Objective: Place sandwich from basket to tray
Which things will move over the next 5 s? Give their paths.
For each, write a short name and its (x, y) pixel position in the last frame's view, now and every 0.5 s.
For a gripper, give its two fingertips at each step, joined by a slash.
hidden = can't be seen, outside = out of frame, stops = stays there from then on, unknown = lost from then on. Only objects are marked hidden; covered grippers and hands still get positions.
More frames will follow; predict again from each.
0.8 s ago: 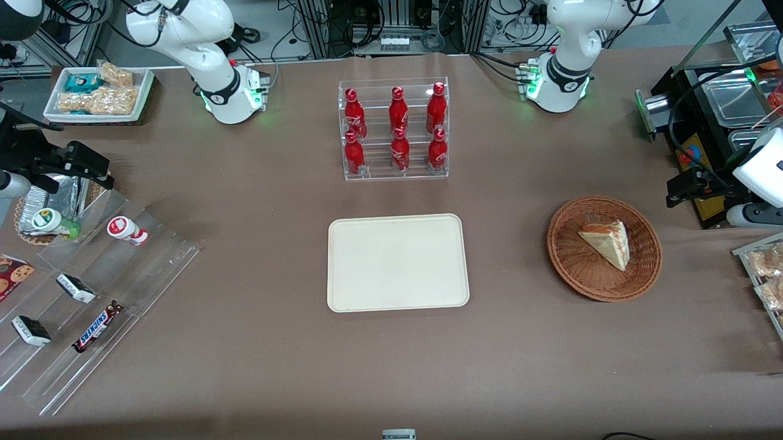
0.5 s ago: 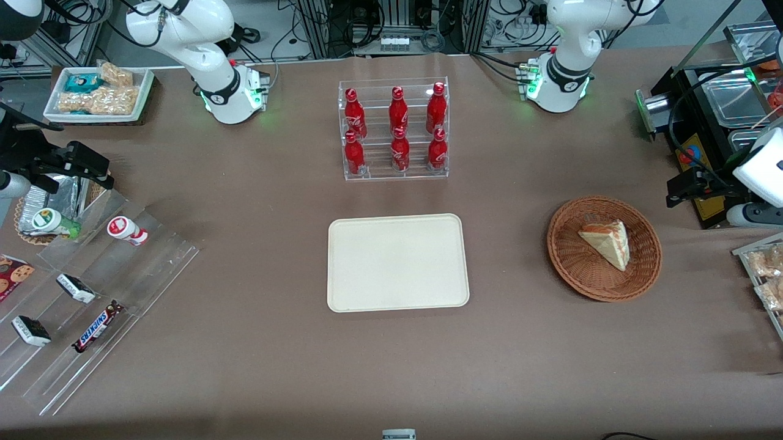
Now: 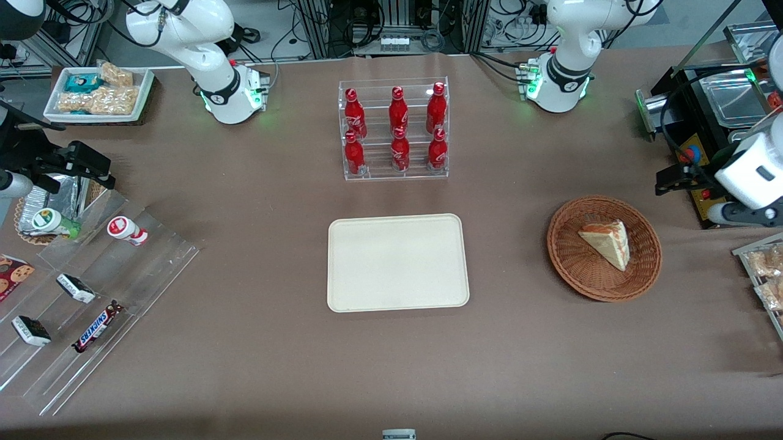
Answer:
triangular sandwich: (608, 242) (608, 242) (608, 242) (608, 242) (609, 243) (610, 248) (546, 254) (458, 260) (411, 259) (401, 259) (395, 259)
gripper: (659, 190)/(708, 194) (624, 215)/(665, 214) (611, 236)/(644, 223) (624, 247)/(643, 220) (609, 243)/(622, 216) (616, 242)/(619, 234) (556, 248)/(559, 244) (452, 243)/(456, 241) (408, 244)/(413, 242) (395, 240)/(399, 239) (386, 252)/(410, 245)

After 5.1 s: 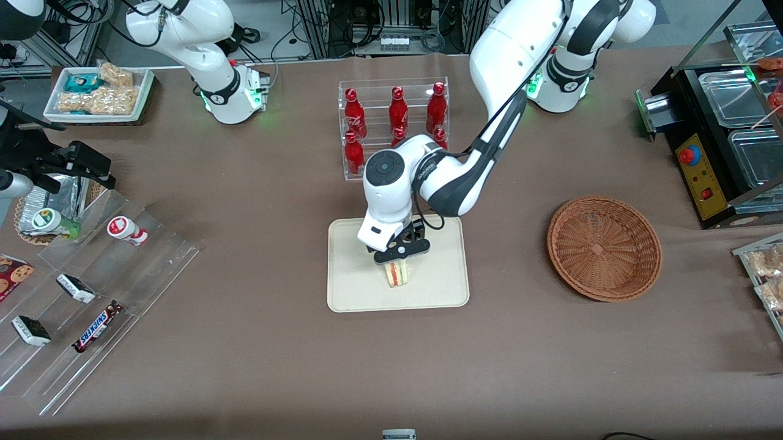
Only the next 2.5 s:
gripper: (384, 254)/(411, 246) (425, 255)/(462, 241) (522, 249)/(561, 237) (616, 220)/(659, 214) (668, 205)/(714, 195) (672, 199)/(718, 188)

